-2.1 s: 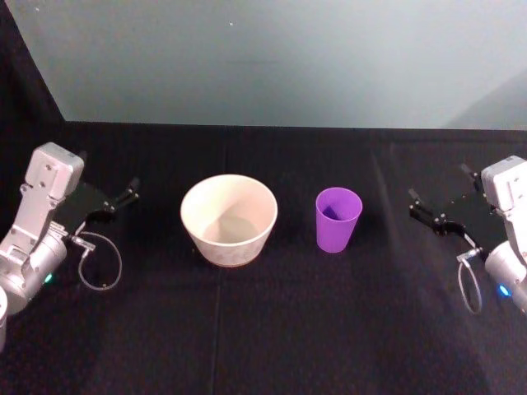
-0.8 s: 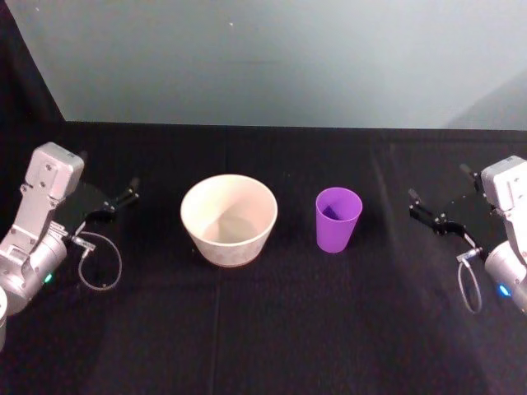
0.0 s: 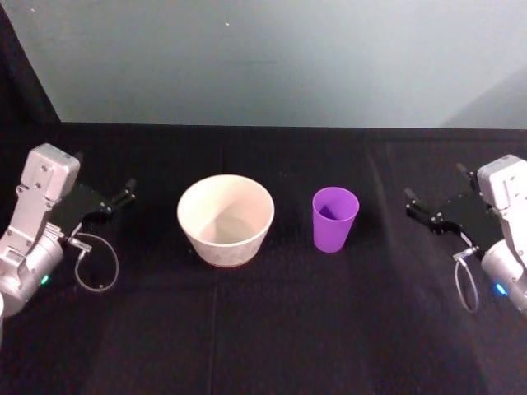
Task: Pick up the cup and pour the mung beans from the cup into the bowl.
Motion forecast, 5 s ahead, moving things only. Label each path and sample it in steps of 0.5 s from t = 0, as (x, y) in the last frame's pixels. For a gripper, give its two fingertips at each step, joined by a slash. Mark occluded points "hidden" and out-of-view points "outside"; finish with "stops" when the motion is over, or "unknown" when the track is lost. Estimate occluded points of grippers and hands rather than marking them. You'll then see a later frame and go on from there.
robot's right gripper: (409, 192)/(457, 167) (409, 192)/(457, 167) (409, 192)/(457, 167) (409, 193)/(458, 169) (358, 242)/(401, 212) (336, 243)/(378, 213) (338, 242)/(379, 213) (323, 240)/(364, 213) (315, 228)/(356, 204) (307, 225)/(347, 202) (311, 221)/(342, 204)

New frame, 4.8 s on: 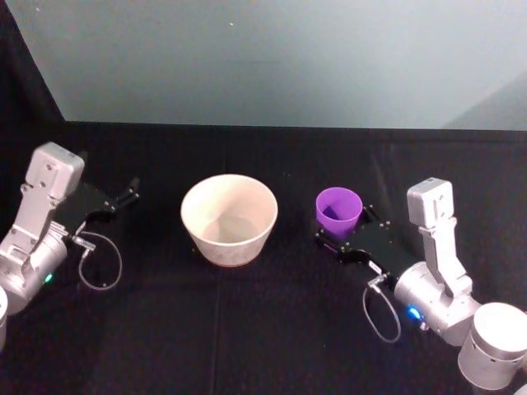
purple cup: (337, 219) (337, 197) (337, 176) (337, 172) stops
robot's right gripper: (311, 222)/(345, 203) (311, 211)/(341, 194) (311, 174)/(343, 155) stops

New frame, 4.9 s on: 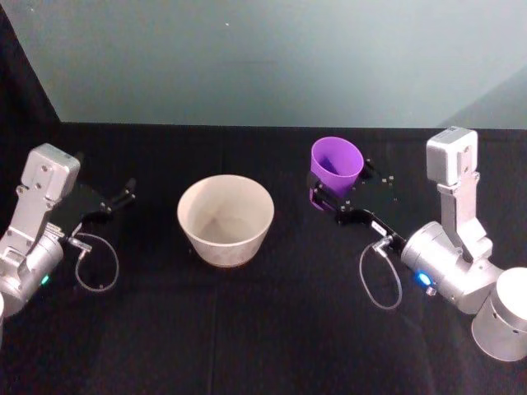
purple cup: (333, 173) (333, 173) (333, 174) (313, 165) (294, 156) (279, 154) (270, 162) (263, 169) (259, 172) (255, 177) (252, 179)
robot's right gripper: (312, 175)/(344, 157) (312, 175)/(344, 157) (311, 177)/(343, 157) (298, 171)/(330, 145) (276, 162)/(303, 129) (257, 171)/(274, 133) (251, 179)/(260, 141) (249, 184)/(251, 147) (245, 190)/(242, 154) (246, 196)/(239, 161) (245, 197)/(237, 162)

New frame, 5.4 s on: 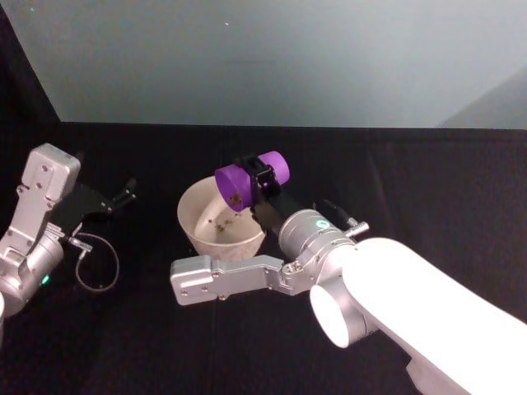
mung beans: (238, 197) (237, 199) (236, 201) (234, 204) (232, 208) (229, 215) (227, 223) (227, 226) stops
robot's right gripper: (245, 197)/(237, 162) (246, 197)/(237, 163) (246, 198)/(235, 165) (246, 199)/(234, 166) (246, 198)/(233, 165) (245, 198)/(232, 166) (246, 199)/(232, 168) (247, 194)/(232, 163) (247, 189)/(230, 160) stops

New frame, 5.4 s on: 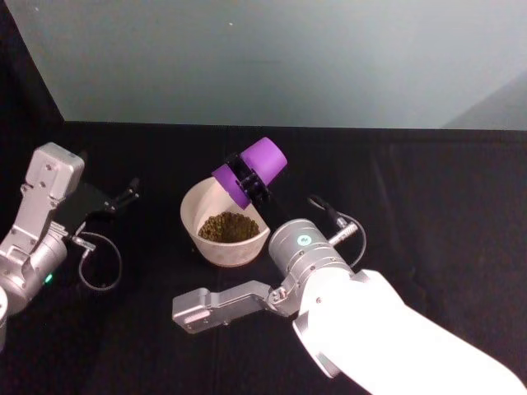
purple cup: (249, 172) (271, 148) (288, 137) (303, 133) (314, 133) (313, 151) (312, 168) (315, 168) (319, 178) (316, 194) (316, 204)
robot's right gripper: (247, 187)/(226, 161) (259, 167)/(251, 131) (281, 134)/(295, 94) (285, 129)/(315, 96) (296, 145)/(328, 123) (294, 168)/(324, 151) (292, 170)/(323, 153) (297, 170)/(328, 154) (300, 180)/(330, 163) (296, 200)/(324, 183) (294, 206)/(324, 190)

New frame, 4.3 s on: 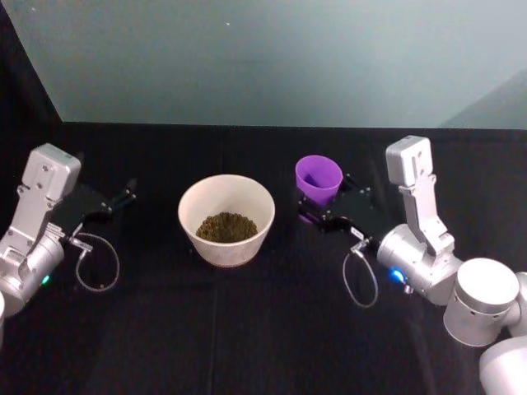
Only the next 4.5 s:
purple cup: (316, 188) (315, 203) (317, 206) stops
robot's right gripper: (296, 191)/(325, 174) (296, 205)/(324, 189) (291, 207)/(330, 185) (293, 185)/(336, 162) (330, 160)/(378, 144) (363, 164)/(412, 150) (362, 188)/(407, 171) stops

